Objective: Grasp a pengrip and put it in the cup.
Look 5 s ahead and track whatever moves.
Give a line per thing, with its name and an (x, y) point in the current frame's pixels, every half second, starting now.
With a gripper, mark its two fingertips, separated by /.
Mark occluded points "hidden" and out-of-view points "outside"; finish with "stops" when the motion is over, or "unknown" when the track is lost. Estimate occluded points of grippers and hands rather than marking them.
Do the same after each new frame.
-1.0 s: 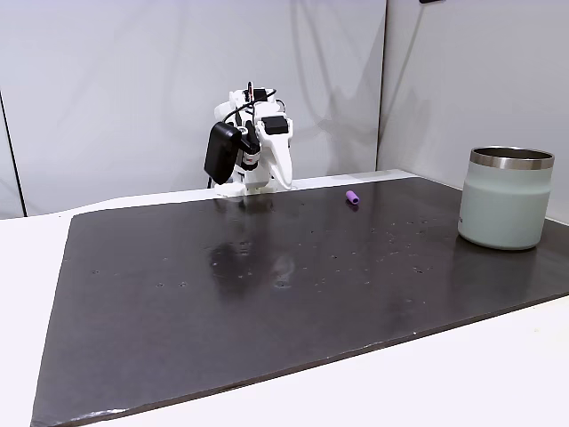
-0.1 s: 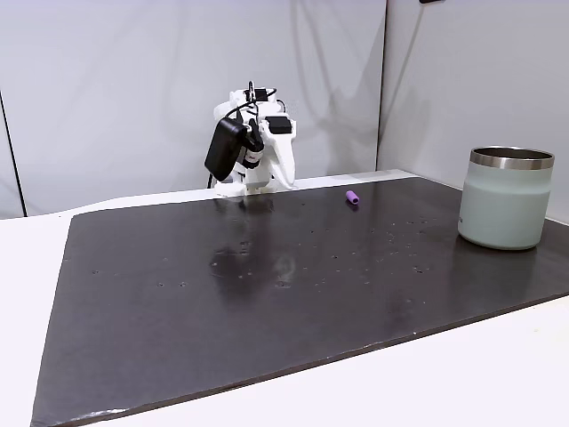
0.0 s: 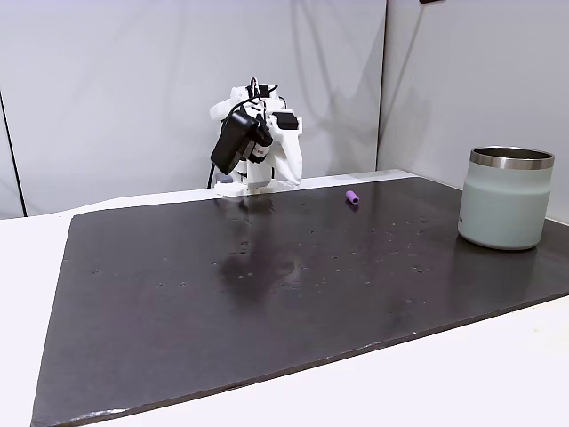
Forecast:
purple pen grip: (352, 197) (352, 197) (352, 197) (352, 197) (351, 198) (342, 197) (366, 158) (412, 126) (456, 101) (480, 109) (499, 125)
white robot gripper: (296, 185)/(300, 182) (319, 169)/(324, 166) (333, 172)/(346, 167) (334, 191)/(357, 189) (337, 202)/(362, 202) (337, 201)/(347, 197) (361, 165)/(373, 159) (407, 130)/(419, 124) (452, 107)/(462, 97) (475, 116)/(487, 105) (494, 133)/(507, 122)

